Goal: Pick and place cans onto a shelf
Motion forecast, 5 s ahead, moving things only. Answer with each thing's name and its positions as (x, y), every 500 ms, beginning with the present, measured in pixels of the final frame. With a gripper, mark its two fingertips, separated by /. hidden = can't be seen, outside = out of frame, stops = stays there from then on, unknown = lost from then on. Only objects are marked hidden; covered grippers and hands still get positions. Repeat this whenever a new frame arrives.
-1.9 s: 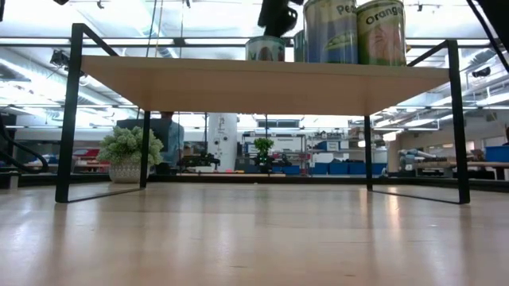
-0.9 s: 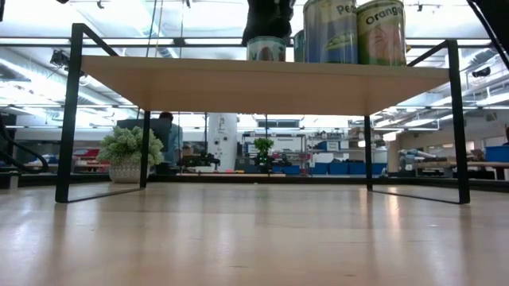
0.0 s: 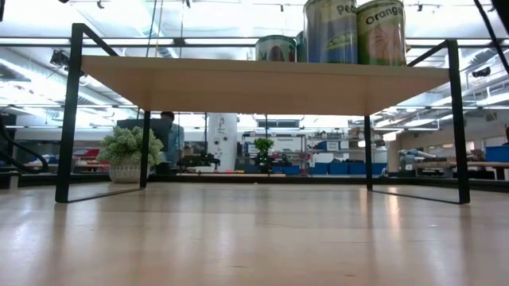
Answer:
red tomato can: hidden hidden hidden hidden hidden (364, 3) hidden (231, 0) (250, 11) (258, 17) (264, 23)
robot's right gripper: outside outside outside/(491, 84) outside outside outside/(341, 12) outside outside (254, 11)/(245, 31) (262, 14)/(248, 33) (269, 22)/(255, 40)

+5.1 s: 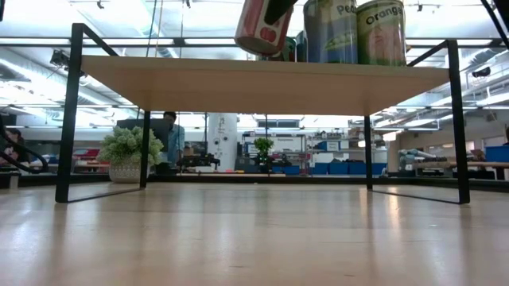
red tomato can: (265, 24) (266, 42) (267, 53) (267, 53) (267, 53) (267, 53) (267, 53) (267, 53) (277, 53) stops
robot's left gripper: outside outside outside outside outside outside outside (214, 51)/(218, 39) (246, 65)/(251, 53) (219, 8)/outside (174, 4)/outside
robot's right gripper: (269, 23)/(254, 41) (267, 26)/(253, 44) (260, 14)/(250, 36) outside outside outside outside outside outside outside outside

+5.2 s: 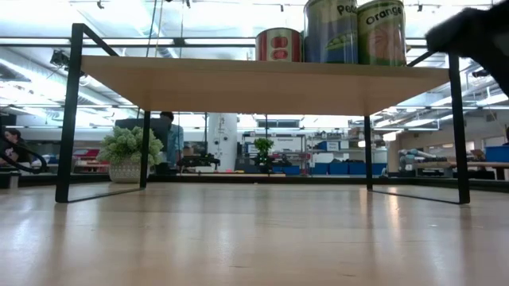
robot's left gripper: (171, 2)/outside outside outside outside outside outside outside outside outside outside outside
robot's right gripper: outside outside outside/(486, 109) outside outside outside (212, 11)/(217, 27) (224, 55)/(225, 70) (227, 58)/(228, 73) (231, 61)/(232, 75) (224, 55)/(226, 70)

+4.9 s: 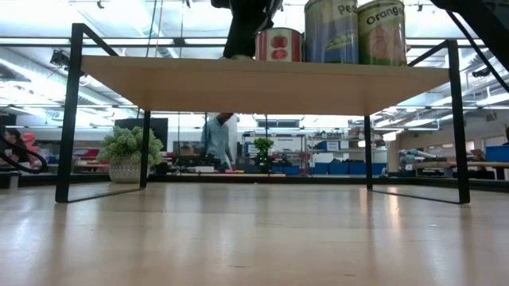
robot's left gripper: outside outside (161, 35)/(163, 30) (201, 64)/(203, 60) (217, 66)/(220, 62) (213, 56)/(215, 51) (210, 24)/(210, 17) (204, 27)/(203, 20) (197, 30)/(196, 24) (192, 31)/(191, 25) (189, 34)/(189, 27)
robot's right gripper: (225, 56)/(227, 71) (222, 40)/(225, 55) outside/(238, 20) outside outside outside outside outside outside outside outside

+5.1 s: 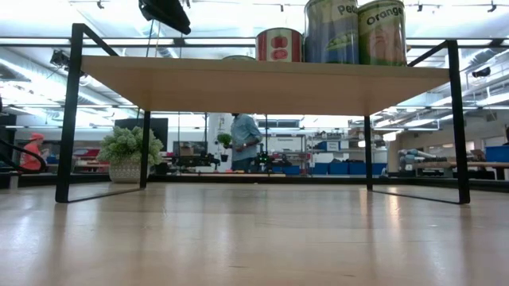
short teal can: hidden hidden (379, 18) (245, 5) (210, 24) (218, 48) (228, 59) stops
robot's left gripper: (189, 34)/(189, 27) (180, 3)/outside outside (157, 5)/outside (136, 12)/outside (126, 3)/outside (127, 3)/outside (135, 2)/outside (160, 11)/outside outside outside
robot's right gripper: outside outside (402, 0)/(356, 49) outside/(236, 25) (195, 26)/(210, 50) (216, 61)/(222, 71) (229, 67)/(232, 78) (226, 42)/(230, 59) outside/(246, 15) outside outside

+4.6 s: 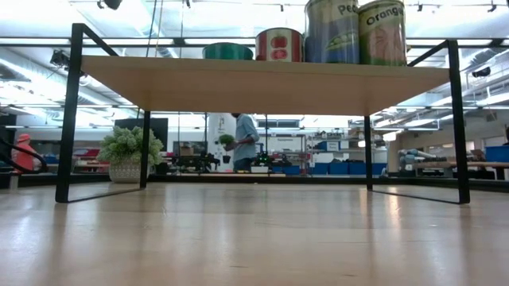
robot's left gripper: outside outside (145, 1)/outside (145, 6)/(145, 6) (141, 16)/(140, 16) (129, 32)/(129, 32) (130, 38)/(130, 38) (130, 38)/(130, 38) (129, 66)/(129, 66) (113, 111)/(114, 109) (111, 114)/(112, 113)
robot's right gripper: outside outside outside/(353, 18) outside/(368, 26) (372, 21)/(373, 34) (389, 34)/(389, 35) (392, 53)/(392, 54) (389, 73)/(389, 73) (388, 77)/(388, 78) (388, 87)/(389, 88) (388, 87)/(389, 88)

